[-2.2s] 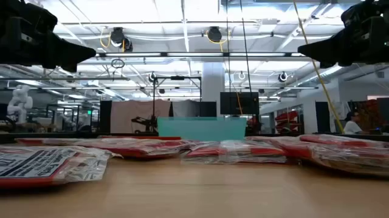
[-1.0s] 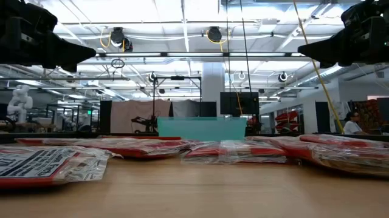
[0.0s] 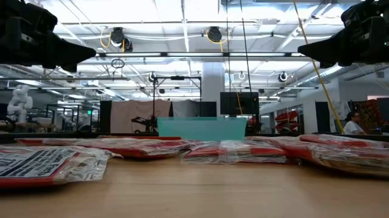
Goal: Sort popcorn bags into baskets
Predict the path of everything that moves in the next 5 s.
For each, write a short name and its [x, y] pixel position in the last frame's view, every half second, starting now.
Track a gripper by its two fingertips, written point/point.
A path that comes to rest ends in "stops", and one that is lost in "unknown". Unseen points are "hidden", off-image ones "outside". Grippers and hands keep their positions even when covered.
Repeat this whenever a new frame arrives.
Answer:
robot's left gripper: [96, 54]/[94, 53] [96, 54]/[94, 53] [96, 54]/[94, 53] [96, 50]/[95, 49] [96, 40]/[95, 38] [94, 5]/[93, 3] outside [112, 37]/[112, 36] [114, 98]/[109, 98] [116, 133]/[110, 139] [120, 148]/[117, 151]

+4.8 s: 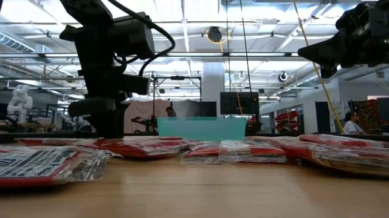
red popcorn bag: [143, 140] [145, 139] [165, 121] [169, 104] [174, 84] [180, 55] [181, 41] [183, 38] [182, 40] [181, 77] [152, 120]
robot's left gripper: [120, 145]/[115, 151] [122, 144]/[121, 144] [139, 100]/[139, 100] [151, 68]/[151, 68] [162, 39]/[162, 39] [160, 2]/[160, 2] outside outside [174, 14]/[174, 14] [171, 26]/[170, 27] [168, 43]/[168, 43]
robot's right gripper: [299, 61]/[299, 61] [294, 61]/[294, 61] [272, 59]/[272, 60] [220, 59]/[220, 60] [205, 54]/[208, 63] [197, 47]/[193, 71] [192, 60]/[179, 85] [192, 39]/[166, 62] [176, 55]/[171, 60] [174, 75]/[174, 75] [178, 94]/[178, 94]

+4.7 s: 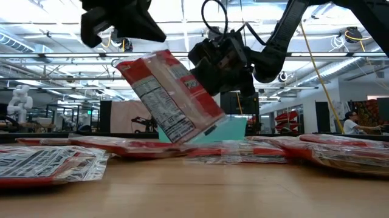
red popcorn bag: [171, 96] [139, 136] [141, 136] [148, 132] [155, 128] [167, 96] [178, 61] [179, 63] [181, 87] [184, 108] [183, 117]
robot's left gripper: [166, 39]/[166, 39] [161, 51]/[162, 49] [140, 107]/[152, 102] [143, 145]/[154, 144] [162, 130]/[162, 130] [171, 76]/[171, 76] [178, 37]/[178, 37] [173, 45]/[173, 45] [176, 75]/[176, 75] [179, 97]/[179, 97] [176, 105]/[177, 105]
robot's right gripper: [175, 81]/[175, 81] [175, 95]/[175, 95] [194, 133]/[193, 133] [210, 143]/[209, 142] [216, 137]/[216, 137] [211, 84]/[213, 89] [208, 71]/[210, 77] [206, 62]/[212, 62] [216, 76]/[221, 74] [226, 89]/[230, 86] [229, 91]/[233, 88]

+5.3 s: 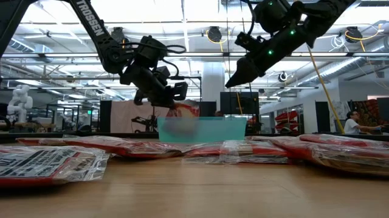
red popcorn bag: [182, 119] [184, 137] stops
robot's left gripper: [175, 107]/[176, 107] [175, 106]/[180, 105] [194, 91]/[200, 90] [195, 96]/[198, 95] [196, 111]/[197, 111] [190, 127]/[191, 127] [189, 99]/[189, 99] [166, 86]/[166, 86] [158, 96]/[158, 96] [164, 116]/[164, 116] [170, 118]/[171, 118]
robot's right gripper: [228, 86]/[232, 84] [228, 86]/[232, 84] [232, 91]/[235, 89] [256, 95]/[257, 93] [260, 82]/[263, 82] [258, 78]/[262, 79] [228, 63]/[232, 66] [200, 85]/[202, 88] [195, 111]/[196, 111] [201, 135]/[201, 135] [200, 137]/[200, 137]

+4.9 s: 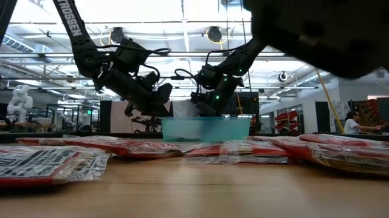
red popcorn bag: [275, 141] [275, 141] [275, 141] [275, 141] [275, 141] [273, 140] [270, 141] [267, 130] [266, 125] [259, 111] [234, 65]
robot's left gripper: [170, 118]/[171, 118] [171, 103]/[172, 103] [175, 73]/[176, 73] [181, 57]/[182, 56] [201, 66]/[205, 64] [229, 98]/[233, 99] [234, 116]/[236, 120] [233, 114]/[236, 122] [246, 110]/[248, 114] [248, 75]/[248, 76] [219, 25]/[220, 25]
robot's right gripper: [201, 136]/[201, 136] [199, 112]/[199, 112] [244, 78]/[244, 78] [281, 122]/[281, 122] [279, 141]/[275, 134] [280, 146]/[280, 145] [286, 135]/[286, 135] [279, 112]/[279, 112] [278, 102]/[278, 102] [278, 74]/[277, 77] [274, 29]/[272, 42]

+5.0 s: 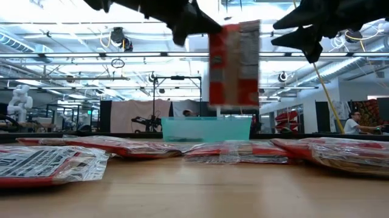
red popcorn bag: [234, 65] [223, 51] [222, 51] [221, 61] [229, 68] [228, 66] [220, 56] [204, 56] [200, 58] [199, 57] [202, 59]
robot's left gripper: [219, 25]/[220, 25] [210, 19]/[210, 19] [210, 18]/[210, 19] [200, 34]/[203, 37] [193, 49]/[201, 49] [197, 63]/[203, 56] [198, 61]/[203, 50] [200, 59]/[204, 48] [196, 59]/[197, 57] [193, 51]/[193, 50] [196, 50]/[196, 49]
robot's right gripper: [274, 29]/[272, 42] [245, 34]/[248, 37] [231, 54]/[232, 54] [232, 63]/[232, 63] [241, 70]/[241, 70] [241, 67]/[240, 66] [230, 56]/[230, 55] [218, 58]/[218, 57] [220, 67]/[219, 61] [219, 57]/[221, 62] [220, 64]/[225, 72]

